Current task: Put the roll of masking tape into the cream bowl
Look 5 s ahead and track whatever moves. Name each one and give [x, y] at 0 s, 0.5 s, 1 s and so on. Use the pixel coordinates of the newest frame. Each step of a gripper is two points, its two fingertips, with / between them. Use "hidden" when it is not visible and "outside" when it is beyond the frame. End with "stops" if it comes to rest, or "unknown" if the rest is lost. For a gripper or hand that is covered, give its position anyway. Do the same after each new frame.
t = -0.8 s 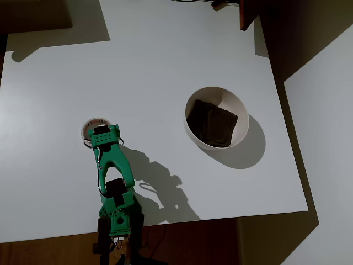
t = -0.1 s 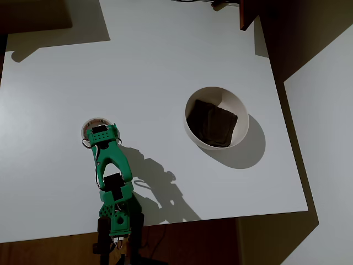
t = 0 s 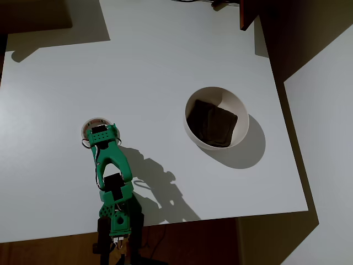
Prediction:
roll of masking tape: [98, 132] [99, 131] [99, 126] [110, 121] [138, 116] [169, 107] [202, 102] [222, 111] [222, 117] [217, 121] [215, 123]
gripper: [104, 148]/[104, 142] [104, 148]/[104, 145] [102, 141]/[102, 139] [114, 139]/[114, 136] [138, 138]/[138, 136] [164, 119]/[165, 117] [193, 113]/[194, 111] [215, 121]/[217, 120] [212, 126]/[214, 125] [215, 127]/[224, 120] [216, 125]/[216, 125]

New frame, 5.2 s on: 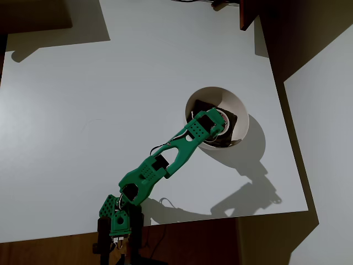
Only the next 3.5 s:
gripper: [213, 121]/[213, 121] [179, 102]/[179, 102] [131, 118]/[131, 118] [118, 138]/[118, 138] [118, 147]/[118, 147] [117, 151]/[117, 151] [119, 155]/[119, 155] [119, 155]/[119, 155]

